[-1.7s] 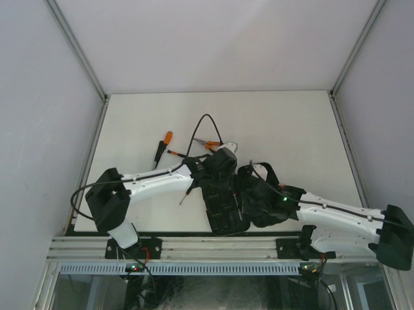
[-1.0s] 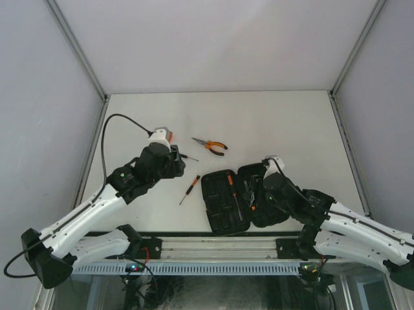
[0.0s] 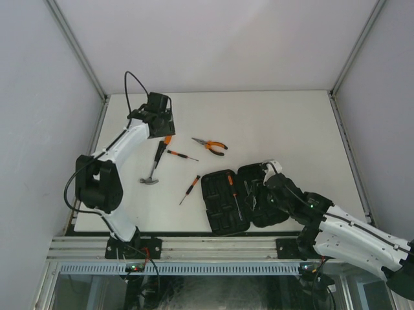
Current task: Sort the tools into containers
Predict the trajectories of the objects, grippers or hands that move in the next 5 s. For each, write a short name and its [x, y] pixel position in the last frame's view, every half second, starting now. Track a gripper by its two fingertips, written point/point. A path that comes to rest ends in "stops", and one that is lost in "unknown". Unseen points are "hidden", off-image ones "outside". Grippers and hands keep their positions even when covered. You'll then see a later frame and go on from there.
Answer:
large orange-handled screwdriver: [164, 146] [164, 146] [164, 146] [165, 146] [165, 144] [165, 140] [185, 152] [207, 168] [216, 175] [226, 178] [233, 186]
robot's left gripper: [157, 135]/[170, 133] [160, 130]/[173, 130] [162, 135]/[174, 136] [166, 139]/[175, 140] [169, 139]/[173, 139] [164, 125]/[169, 125] [194, 145]/[198, 146] [210, 160]/[213, 160] [213, 166]/[216, 167] [203, 166]/[212, 169] [193, 169]/[204, 173]
robot's right gripper: [247, 199]/[258, 196] [250, 199]/[260, 196] [252, 195]/[263, 193] [254, 198]/[265, 196] [254, 198]/[265, 197] [257, 194]/[268, 192] [241, 186]/[253, 183] [208, 186]/[216, 181] [209, 185]/[209, 184] [225, 176]/[226, 175] [231, 186]/[231, 185]

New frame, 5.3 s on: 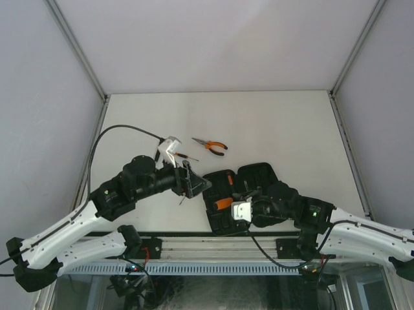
large orange-handled screwdriver: [232, 201] [232, 202] [233, 200] [229, 193] [219, 182] [211, 175] [215, 177] [216, 179] [222, 182] [232, 190] [233, 200]
robot's left gripper: [199, 177]/[211, 183] [217, 195]/[228, 204] [226, 206]/[229, 208] [222, 199]/[226, 202] [208, 188]/[212, 190] [204, 186]/[208, 189] [208, 187]/[212, 189] [210, 189]/[214, 192] [207, 188]/[215, 193] [187, 184]/[199, 187] [185, 178]/[197, 180]
robot's right gripper: [232, 198]/[232, 197] [231, 199]/[230, 197] [232, 196]/[232, 195] [235, 201]/[233, 188] [230, 197]/[238, 179] [222, 185]/[232, 181] [214, 180]/[218, 183] [213, 179]/[215, 181] [219, 179]/[220, 180] [233, 191]/[235, 191] [229, 198]/[231, 198]

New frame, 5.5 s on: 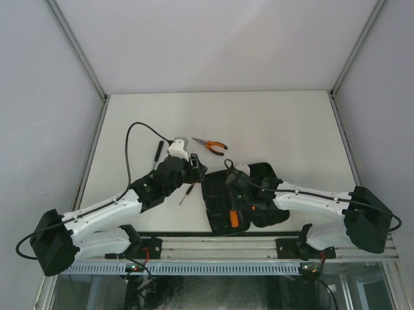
large orange-handled screwdriver: [233, 210] [231, 212] [231, 212] [231, 212] [230, 212] [229, 212] [228, 212] [227, 212] [235, 205] [242, 201] [243, 201]
black tool case: [245, 198] [245, 198] [245, 198] [245, 198] [245, 198] [243, 199] [242, 199] [241, 199] [250, 193] [258, 189] [259, 189]
robot's left gripper: [193, 166]/[205, 167] [197, 161]/[208, 162] [199, 166]/[210, 166] [202, 168]/[211, 168] [203, 169]/[212, 170] [203, 169]/[211, 169] [200, 166]/[208, 166] [198, 166]/[206, 165] [195, 163]/[204, 162] [191, 162]/[202, 161] [187, 167]/[199, 166]
robot's right gripper: [231, 207]/[233, 206] [229, 212]/[232, 211] [230, 210]/[236, 209] [231, 206]/[233, 206] [230, 208]/[231, 208] [228, 210]/[228, 210] [229, 211]/[229, 211] [228, 212]/[228, 212] [236, 202]/[238, 202] [242, 191]/[252, 190] [250, 202]/[263, 200]

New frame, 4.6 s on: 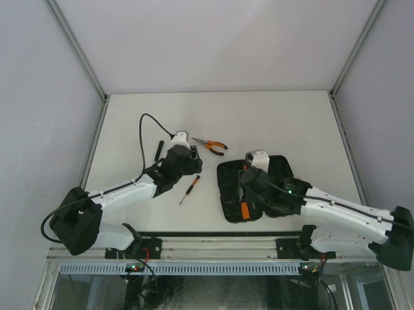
small black-and-orange screwdriver: [190, 189] [190, 189] [190, 189] [191, 187] [194, 183] [211, 167] [221, 161] [224, 163] [225, 163] [229, 161] [234, 166]
robot's left gripper: [190, 162]/[201, 161] [188, 171]/[199, 171] [182, 188]/[192, 190] [187, 193]/[188, 193] [194, 184]/[194, 184] [213, 173]/[213, 173] [223, 170]/[223, 170] [225, 172]/[225, 172] [226, 172]/[226, 172] [222, 169]/[227, 172] [189, 157]/[196, 156]
robot's right gripper: [241, 190]/[253, 188] [250, 202]/[263, 201] [249, 207]/[261, 206] [248, 207]/[260, 207] [248, 201]/[258, 202] [236, 180]/[245, 181] [226, 166]/[234, 164] [225, 164]/[230, 163] [224, 165]/[226, 165] [228, 162]/[228, 162] [239, 166]/[239, 165]

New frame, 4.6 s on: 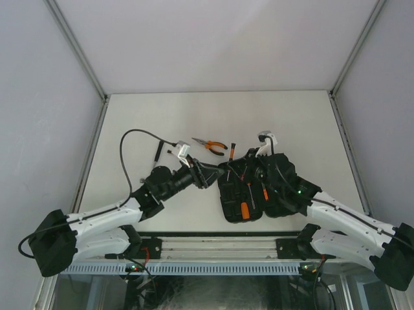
small black-and-orange screwdriver: [231, 160] [235, 168] [233, 175] [232, 176] stops
robot's left gripper: [217, 166]/[223, 169] [186, 158]/[194, 157] [205, 173]/[210, 172] [213, 171]/[218, 171] [213, 175]/[218, 175] [213, 177]/[218, 176] [215, 177]/[218, 177] [216, 178]/[219, 178] stops
robot's right gripper: [231, 161]/[231, 161] [237, 169]/[237, 169] [234, 176]/[234, 176] [233, 176]/[234, 176] [234, 178]/[234, 178] [231, 177]/[236, 176] [233, 177]/[235, 177] [232, 180]/[233, 179] [233, 181]/[233, 181] stops

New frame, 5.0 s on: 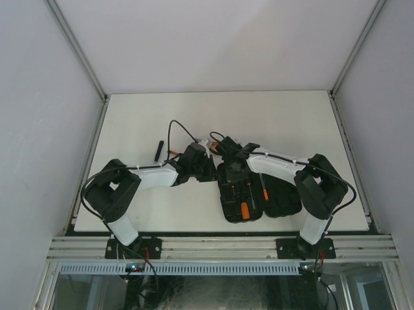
small black-and-orange screwdriver: [182, 155] [182, 155] [182, 155] [182, 155] [182, 155] [182, 155] [182, 155] [182, 156] [182, 155] [182, 163] [209, 182]
robot's left gripper: [219, 178]/[220, 178] [219, 178]/[219, 178] [218, 177]/[218, 177] [215, 171]/[218, 171] [195, 163]/[201, 161] [176, 161]/[186, 158] [173, 155]/[184, 151] [175, 156]/[183, 153] [181, 157]/[184, 155] [181, 165]/[181, 165] [210, 180]/[211, 180]
robot's right gripper: [234, 184]/[234, 184] [233, 185]/[233, 185] [232, 184]/[232, 184] [231, 182]/[236, 181] [240, 178]/[247, 177] [242, 188]/[252, 187] [240, 190]/[250, 189] [236, 193]/[245, 192] [235, 193]/[245, 192] [237, 193]/[246, 192] [243, 191]/[251, 192]

